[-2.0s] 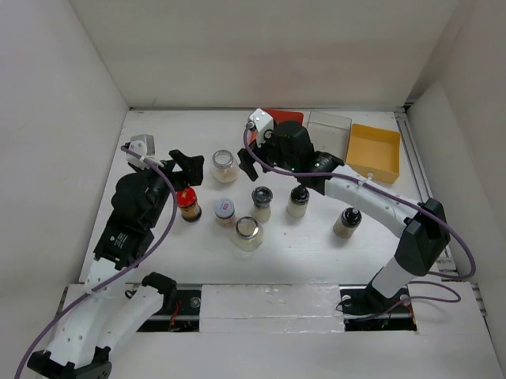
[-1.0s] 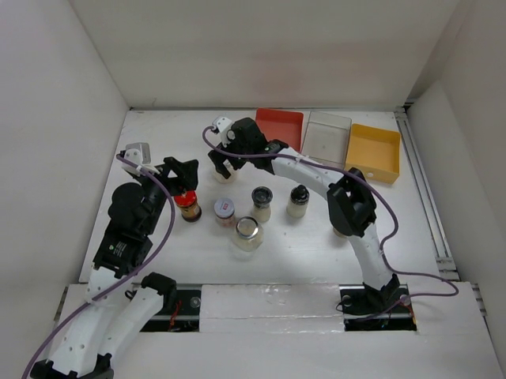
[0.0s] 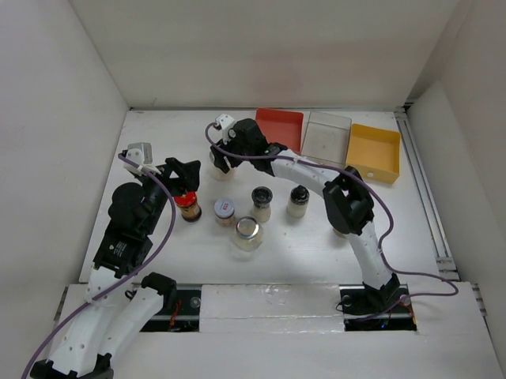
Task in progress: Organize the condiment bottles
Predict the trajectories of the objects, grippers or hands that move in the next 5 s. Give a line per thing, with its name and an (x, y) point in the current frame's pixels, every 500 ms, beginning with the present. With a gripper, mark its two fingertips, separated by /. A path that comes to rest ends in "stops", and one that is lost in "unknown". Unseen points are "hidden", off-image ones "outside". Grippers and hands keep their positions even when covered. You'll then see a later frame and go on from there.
small glass jar with silver lid: (223, 165) (255, 109) (277, 103) (270, 119) stops
round glass jar with silver lid: (247, 234) (247, 234) (247, 234) (247, 234) (247, 234) (247, 234) (247, 234) (247, 234) (245, 211) (242, 182) (238, 154)
robot's right gripper: (215, 163)/(228, 151) (250, 106)/(265, 99) (272, 98)/(287, 93) (267, 114)/(281, 109) (259, 121)/(279, 113) (268, 108)/(291, 99) (245, 222)/(261, 199) (245, 245)/(260, 222) (239, 240)/(255, 218) (241, 236)/(253, 218) (236, 161)/(253, 145)

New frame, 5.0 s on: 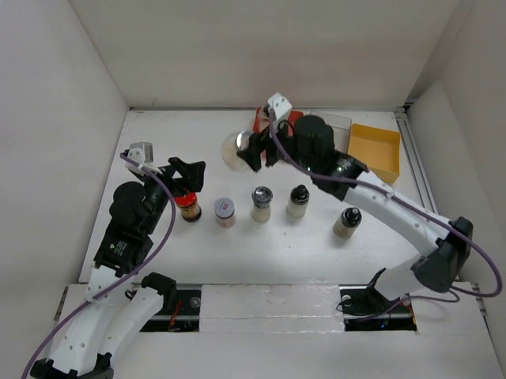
round glass jar with silver lid: (238, 151) (289, 122) (291, 122) (288, 132) (287, 136) stops
red-lidded sauce jar: (188, 205) (188, 205) (188, 205) (188, 205) (188, 205) (188, 205) (188, 205) (187, 203) (215, 173) (259, 128) (299, 95)
robot's left gripper: (176, 165)/(203, 162) (175, 165)/(203, 162) (176, 165)/(203, 162) (176, 165)/(203, 162) (176, 165)/(203, 162) (169, 165)/(196, 161) (120, 176)/(144, 168) (129, 176)/(153, 167) (129, 175)/(153, 166) (132, 175)/(157, 167) (140, 172)/(165, 166)
robot's right gripper: (238, 151)/(256, 137) (284, 114)/(303, 114) (286, 113)/(305, 114) (282, 124)/(301, 124) (279, 131)/(299, 131) (265, 111)/(288, 105) (192, 204)/(202, 180) (181, 204)/(190, 180) (175, 205)/(181, 187) (193, 171)/(202, 155) (301, 85)/(319, 80)

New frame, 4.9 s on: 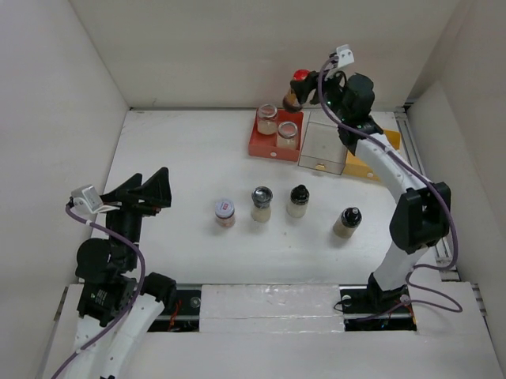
red-lidded sauce jar: (296, 91) (313, 116) (320, 124) stops
black-capped bottle of white powder: (298, 201) (298, 201) (298, 201) (298, 201) (298, 201) (298, 201) (298, 200) (313, 174) (331, 143) (339, 131) (339, 132)
robot's left gripper: (139, 173)/(164, 167) (144, 170)/(170, 164) (148, 168)/(174, 162) (149, 167)/(176, 162) (149, 168)/(176, 163) (149, 168)/(175, 165) (150, 168)/(176, 165) (153, 167)/(179, 164) stops
robot's right gripper: (290, 81)/(308, 74) (313, 104)/(331, 102) (313, 111)/(330, 109) (314, 106)/(337, 104) (296, 135)/(310, 131) (294, 197)/(318, 188) (294, 200)/(309, 194) (323, 141)/(343, 140) (336, 124)/(353, 125) (332, 125)/(353, 127) (331, 129)/(359, 130)

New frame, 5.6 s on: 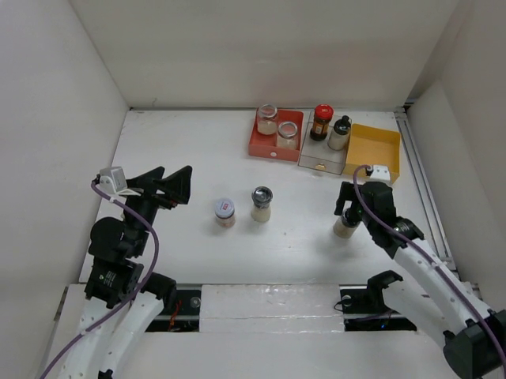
black-capped bottle of tan powder: (347, 223) (345, 222) (330, 159) (320, 140) (315, 145) stops
shaker with shiny dark lid: (262, 204) (262, 204) (262, 204) (262, 204) (262, 204) (262, 204) (262, 204) (277, 184) (355, 126) (374, 130) (362, 136)
robot's left gripper: (162, 166)/(189, 165) (163, 166)/(190, 165) (165, 166)/(192, 164) (165, 166)/(192, 164) (167, 165)/(194, 163) (169, 165)/(196, 163) (170, 165)/(197, 163) stops
robot's right gripper: (338, 201)/(366, 204) (340, 209)/(358, 211) (327, 147)/(346, 147) (312, 130)/(328, 129) (305, 134)/(328, 133) (263, 181)/(284, 165) (253, 211)/(269, 192) (260, 190)/(275, 177) (375, 97)/(399, 99) (372, 128)/(390, 131) (356, 124)/(375, 127)

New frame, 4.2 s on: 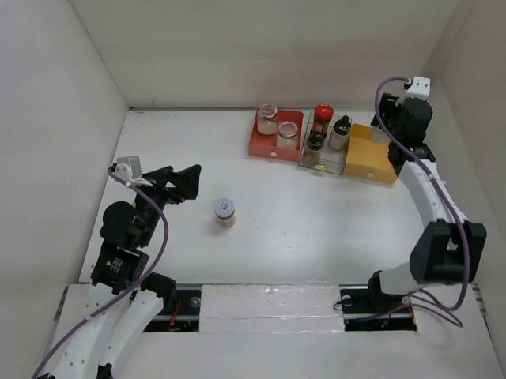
shaker with shiny dark lid: (383, 127) (370, 132) (362, 136) stops
white-lidded spice jar: (225, 212) (225, 212) (225, 212) (225, 212) (225, 212) (235, 200) (247, 184) (389, 152) (383, 149) stops
robot's right gripper: (379, 109)/(400, 112) (368, 126)/(385, 129) (353, 119)/(377, 123) (279, 136)/(300, 125) (229, 231)/(239, 207) (216, 216)/(225, 201) (314, 115)/(335, 111) (388, 140)/(406, 148) (380, 139)/(397, 146) (387, 122)/(410, 132) (319, 130)/(345, 125)

